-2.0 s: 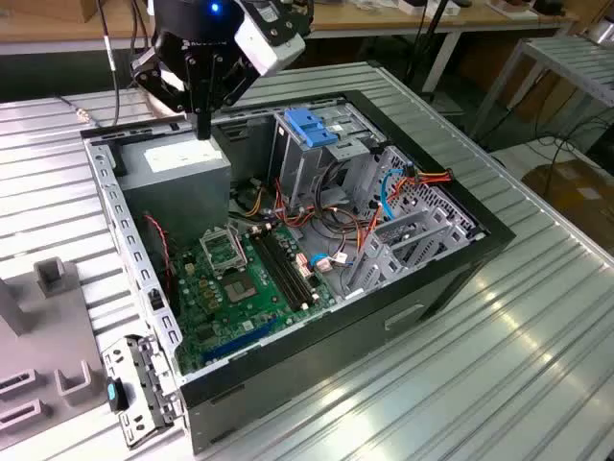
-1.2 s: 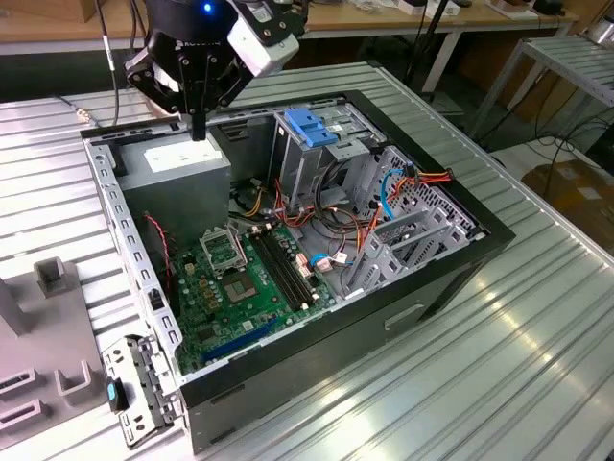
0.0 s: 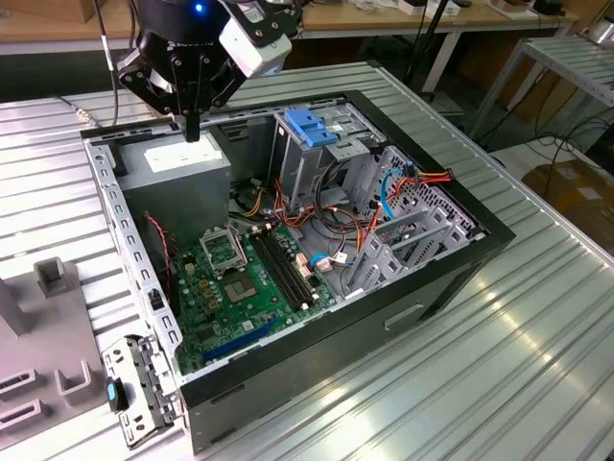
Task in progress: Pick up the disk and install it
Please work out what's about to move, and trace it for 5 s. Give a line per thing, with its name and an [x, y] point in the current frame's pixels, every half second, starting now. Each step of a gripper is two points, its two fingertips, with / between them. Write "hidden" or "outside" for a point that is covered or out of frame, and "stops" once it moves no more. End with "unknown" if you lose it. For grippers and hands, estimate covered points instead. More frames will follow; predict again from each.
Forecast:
gripper: [195, 140]/[195, 140] [194, 140]/[193, 140] [192, 141]/[192, 141] [191, 141]/[190, 141] [189, 141]/[189, 141] [187, 142]/[187, 142] [185, 142]/[185, 142] [183, 143]/[182, 143] [181, 143]/[180, 143] [177, 144]/[177, 144] [175, 144]/[175, 144]

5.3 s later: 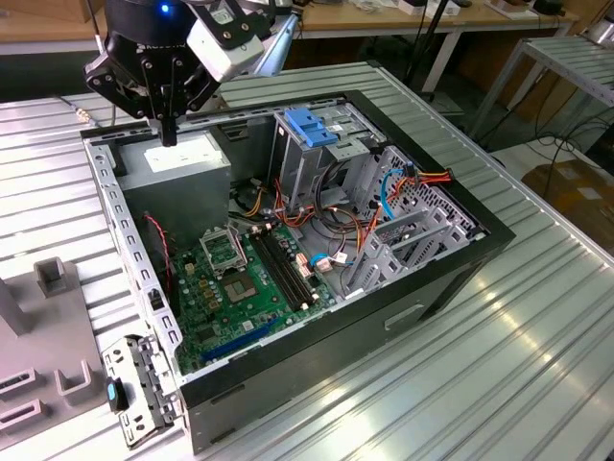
gripper: [174, 145]/[173, 145] [171, 145]/[170, 145] [169, 146]/[168, 146] [166, 146]/[166, 146] [164, 146]/[163, 147] [161, 147]/[161, 147] [158, 148]/[157, 148] [154, 149]/[154, 149] [150, 149]/[149, 150] [146, 150]/[145, 150] [142, 151]/[141, 151]

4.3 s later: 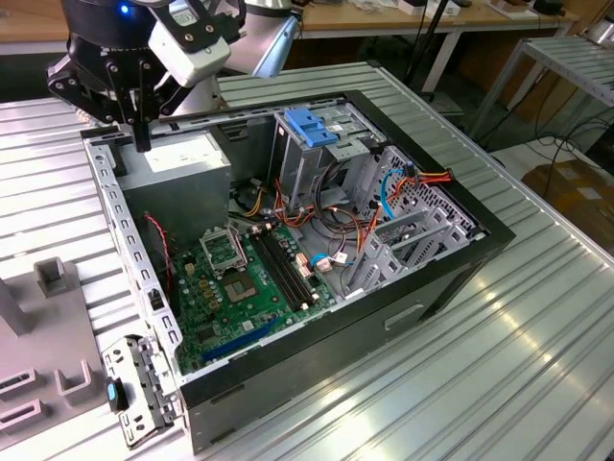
gripper: [147, 150]/[147, 150] [143, 151]/[143, 151] [139, 152]/[139, 152] [136, 152]/[135, 152] [132, 153]/[132, 153] [128, 154]/[128, 154] [124, 155]/[123, 155] [120, 156]/[119, 156] [116, 156]/[116, 156] [113, 157]/[112, 157] [109, 158]/[108, 158]

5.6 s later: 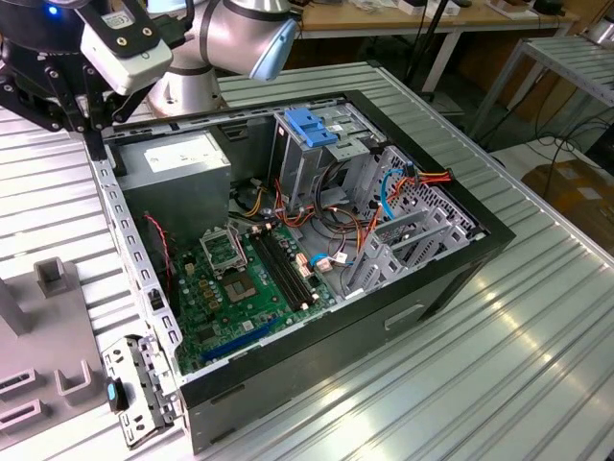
gripper: [104, 159]/[103, 159] [100, 160]/[99, 160] [95, 161]/[95, 161] [91, 162]/[90, 162] [86, 163]/[85, 163] [82, 164]/[81, 164] [76, 165]/[75, 165] [71, 166]/[70, 166] [65, 167]/[65, 167] [61, 168]/[60, 168] [55, 169]/[54, 169]

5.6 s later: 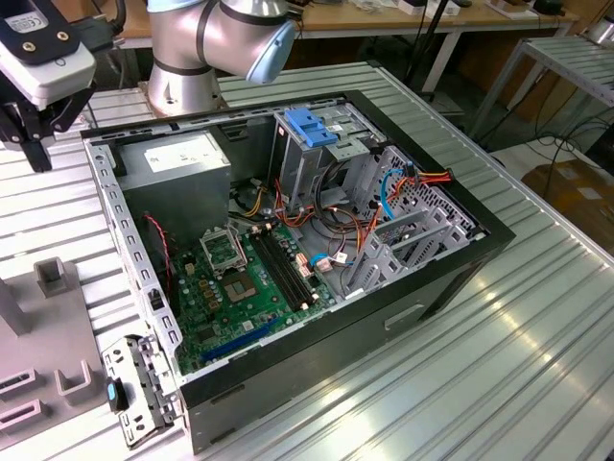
gripper: [48, 171]/[48, 171] [43, 172]/[42, 172] [36, 173]/[36, 173] [30, 174]/[30, 175] [22, 176]/[22, 176] [15, 178]/[14, 178] [7, 179]/[6, 180] outside outside outside outside

